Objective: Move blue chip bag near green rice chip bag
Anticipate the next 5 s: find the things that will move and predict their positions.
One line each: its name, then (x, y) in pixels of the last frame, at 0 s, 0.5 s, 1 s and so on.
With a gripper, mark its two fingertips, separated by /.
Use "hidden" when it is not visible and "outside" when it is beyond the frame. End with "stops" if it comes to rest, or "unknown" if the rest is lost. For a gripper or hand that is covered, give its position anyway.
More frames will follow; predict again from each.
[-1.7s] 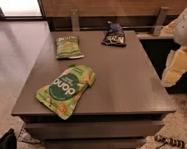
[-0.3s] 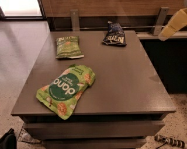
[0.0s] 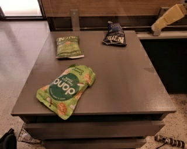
robot gripper with yellow fingers: (154, 29)/(156, 26) (135, 18)/(139, 16) (125, 18)/(128, 16) (119, 22)/(122, 19) (114, 27)/(116, 24) (109, 31)/(111, 28) (105, 34)/(108, 31) (105, 37)/(108, 33) (107, 36)/(109, 34) stops

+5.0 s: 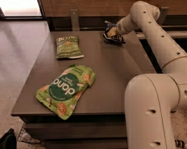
blue chip bag: (113, 33) (113, 33) (116, 31) (120, 27) (123, 24) (134, 16) (143, 15) (147, 21) (141, 37) (137, 47) (130, 55)
robot gripper with yellow fingers: (108, 36)/(109, 34) (108, 36)/(109, 34) (110, 33)/(112, 31) (114, 30)/(116, 28) (118, 26)/(120, 24) (128, 20)/(129, 17) (136, 20)/(137, 17) (140, 27)/(140, 23) (134, 44)/(134, 38) (131, 54)/(131, 48) (125, 62)/(125, 56)

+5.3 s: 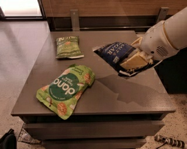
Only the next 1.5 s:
blue chip bag: (124, 59) (120, 61) (119, 62) (118, 62)
robot gripper with yellow fingers: (121, 66)/(121, 60) (117, 67)/(117, 62) (116, 68)/(116, 62) (115, 68)/(115, 63)

